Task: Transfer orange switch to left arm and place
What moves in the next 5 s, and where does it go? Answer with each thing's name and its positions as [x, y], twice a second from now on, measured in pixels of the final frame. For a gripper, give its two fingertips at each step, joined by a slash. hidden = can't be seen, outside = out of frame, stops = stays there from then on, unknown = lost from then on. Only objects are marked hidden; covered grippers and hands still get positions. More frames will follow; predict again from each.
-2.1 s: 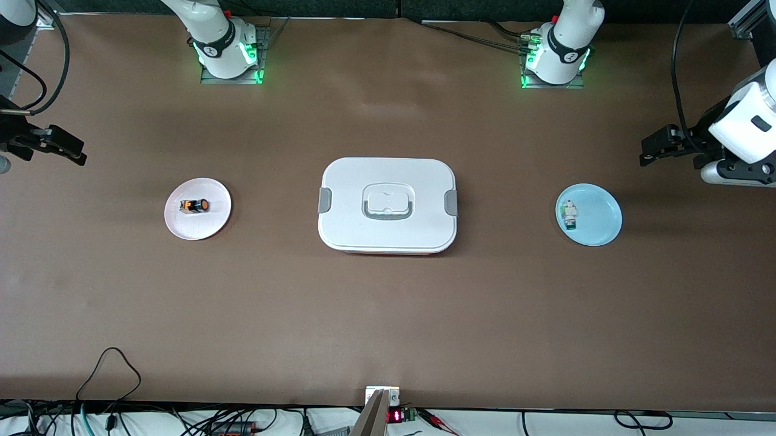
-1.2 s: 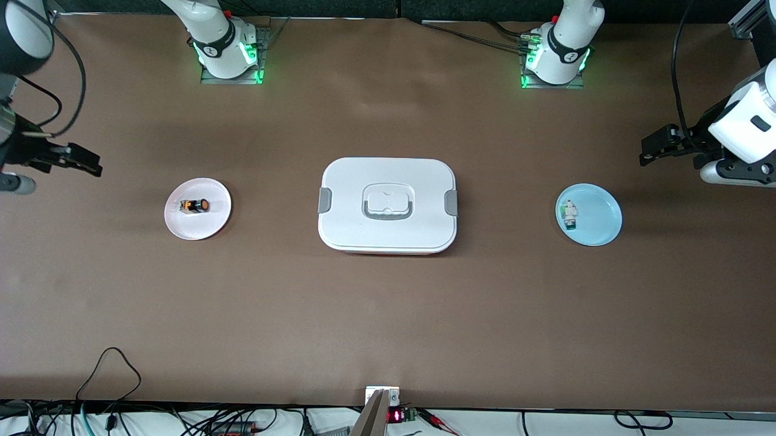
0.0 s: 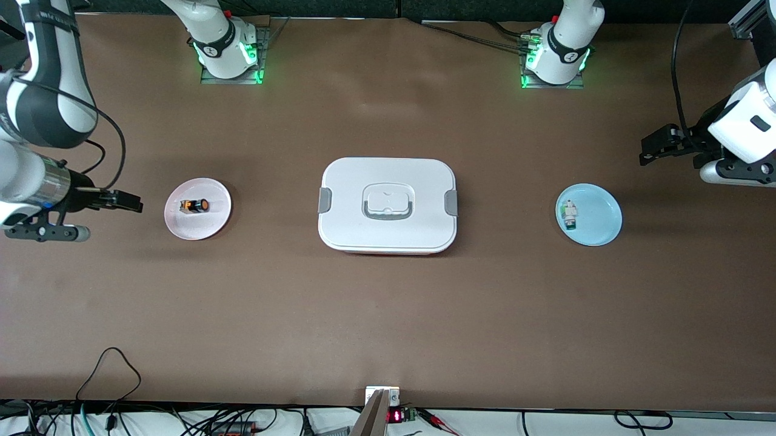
orange and black switch: [195, 206] [195, 206] [195, 206] [195, 206] [195, 206] [195, 206] [195, 206] [195, 206] [195, 206] [192, 213] [186, 227]
robot's right gripper: [102, 207]/[140, 209] [140, 218]/[174, 221] [164, 210]/[195, 213] [176, 206]/[206, 207] [178, 205]/[208, 205] [177, 206]/[206, 205] [181, 205]/[210, 203] [185, 206]/[210, 204] [195, 208]/[217, 205] [186, 216]/[210, 211] [180, 231]/[207, 220]

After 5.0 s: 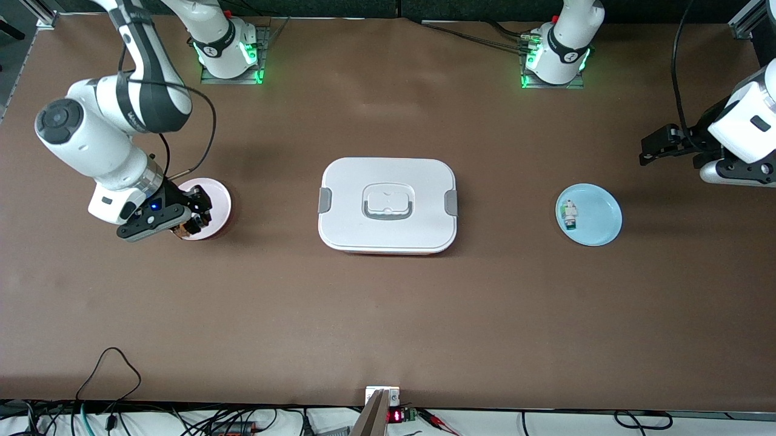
orange and black switch: [186, 228] [223, 222] [264, 202] [293, 184] [314, 183] [340, 182] [372, 176] [402, 170] [408, 176] stops
robot's left gripper: [642, 160]/[691, 164] [642, 160]/[691, 164] [640, 160]/[689, 164] [564, 141]/[607, 154] [520, 152]/[538, 165] [515, 203]/[508, 201] [435, 206]/[434, 206] [395, 196]/[399, 197] [396, 177]/[400, 181] [411, 177]/[414, 182] [405, 177]/[407, 180]
robot's right gripper: [180, 231]/[208, 220] [215, 232]/[245, 214] [254, 216]/[282, 191] [289, 204]/[307, 170] [315, 209]/[326, 173] [353, 198]/[357, 161] [383, 186]/[387, 147] [409, 191]/[414, 152] [415, 197]/[420, 159] stops

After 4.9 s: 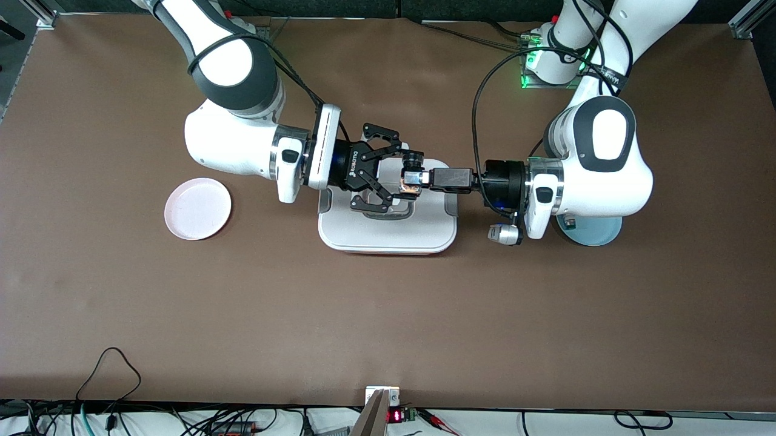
orange and black switch: [411, 176] [411, 176] [412, 177] [412, 177] hidden hidden hidden [592, 211] stops
robot's left gripper: [406, 177]/[408, 181] [404, 178]/[406, 180] [404, 178]/[405, 181] [406, 185]/[408, 187] [427, 173]/[435, 179] [489, 168]/[498, 179] [552, 186]/[556, 199] [592, 204]/[594, 217] [598, 208]/[600, 220] [592, 205]/[595, 220] [599, 198]/[607, 229]
robot's right gripper: [417, 197]/[423, 158] [417, 197]/[423, 158] [412, 203]/[420, 152] [382, 221]/[394, 169] [302, 262]/[322, 215] [243, 264]/[265, 225] [237, 241]/[262, 218] [218, 199]/[251, 193] [163, 159]/[210, 159] [43, 162]/[90, 178] [24, 172]/[67, 183]

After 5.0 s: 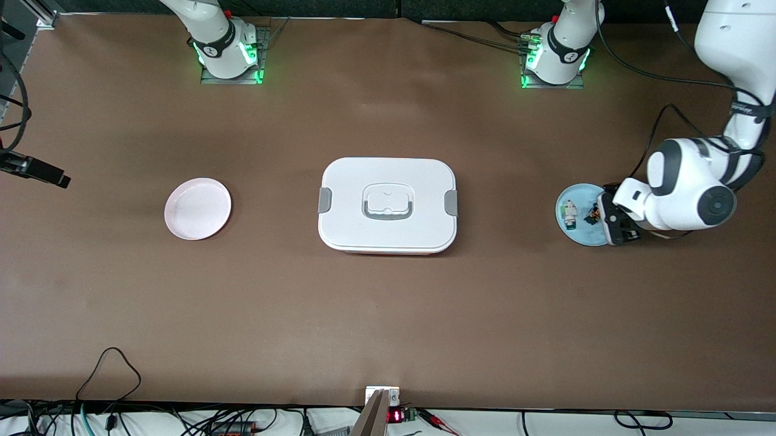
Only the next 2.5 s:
robot's left gripper: [600, 198]/[608, 229] [608, 192]/[622, 222] [623, 188]/[660, 206] [652, 172]/[697, 175] [653, 155]/[701, 157] [646, 156]/[696, 157]
robot's right gripper: [24, 172]/[68, 183] [34, 167]/[80, 171] [46, 157]/[91, 162] [40, 165]/[86, 170] stops

